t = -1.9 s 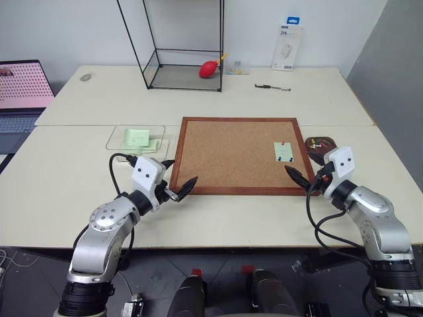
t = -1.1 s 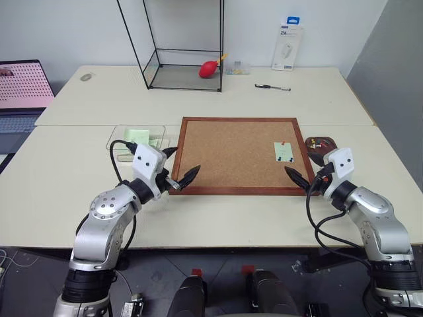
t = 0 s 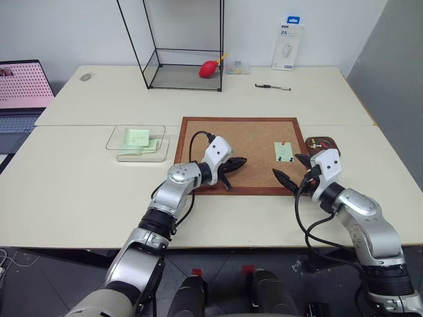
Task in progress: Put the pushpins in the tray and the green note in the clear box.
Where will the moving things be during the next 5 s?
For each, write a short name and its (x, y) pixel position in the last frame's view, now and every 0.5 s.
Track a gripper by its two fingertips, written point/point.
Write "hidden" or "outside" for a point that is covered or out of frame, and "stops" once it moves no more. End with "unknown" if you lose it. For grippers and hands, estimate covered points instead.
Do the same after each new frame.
red pushpin: (283, 143) (283, 143) hidden hidden hidden hidden hidden (322, 143) hidden hidden hidden
left gripper: (243, 158)/(247, 159) (243, 169)/(245, 170) stops
right gripper: (272, 168)/(294, 154) (274, 143)/(297, 134) (276, 140)/(293, 134) (280, 142)/(286, 141) (284, 136)/(286, 135) (310, 135)/(313, 133) (320, 143)/(322, 142) (316, 148)/(326, 141) (304, 151)/(319, 143) (290, 155)/(303, 149) (287, 157)/(296, 153)

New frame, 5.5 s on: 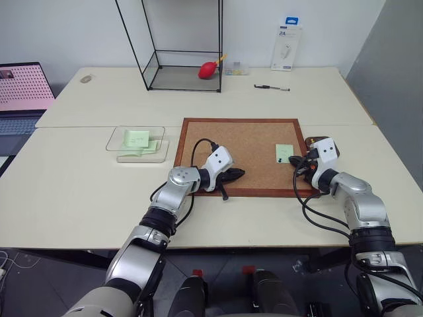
green note: (285, 154) (283, 153) (282, 153) (282, 153) (282, 153) (282, 153) (282, 153) (283, 153) (280, 154) (273, 156) (265, 155)
left gripper: (244, 171)/(245, 172) (244, 171)/(245, 172) (244, 171)/(245, 172) (244, 171)/(246, 172) (244, 171)/(246, 172) (244, 171)/(246, 172) (244, 171)/(246, 172) (245, 171)/(246, 172) (245, 171)/(247, 172) (245, 162)/(249, 167) (247, 149)/(254, 166)
right gripper: (288, 158)/(291, 157) (288, 149)/(290, 148) (310, 144)/(312, 143) (317, 145)/(319, 144) (311, 147)/(325, 138) (290, 159)/(308, 149) (280, 161)/(293, 154) (278, 161)/(284, 157) (277, 158)/(279, 156) (272, 156)/(273, 154) (265, 154)/(267, 151)

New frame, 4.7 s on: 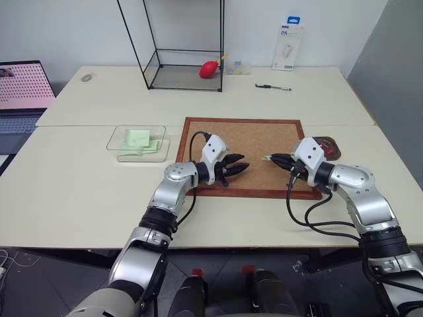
green note: (271, 157) (263, 157) (260, 158) (260, 158) (262, 158) (260, 158) (254, 158) (236, 154) (195, 143) (154, 132) (137, 133)
left gripper: (245, 156)/(250, 164) (250, 148)/(258, 165) (258, 149)/(262, 162) (260, 154)/(262, 160) (260, 159)/(262, 161) (257, 159)/(259, 161) (251, 160)/(253, 161) (233, 156)/(235, 157) (192, 146)/(194, 147) (151, 135)/(153, 137) (128, 134)/(139, 137)
right gripper: (270, 157)/(271, 155) (263, 154)/(265, 151) (260, 153)/(262, 151) (260, 150)/(262, 148) (263, 142)/(265, 140) (289, 139)/(292, 137) (322, 143)/(325, 141) (307, 149)/(312, 144) (275, 155)/(282, 142) (243, 161)/(253, 140) (229, 164)/(239, 140)

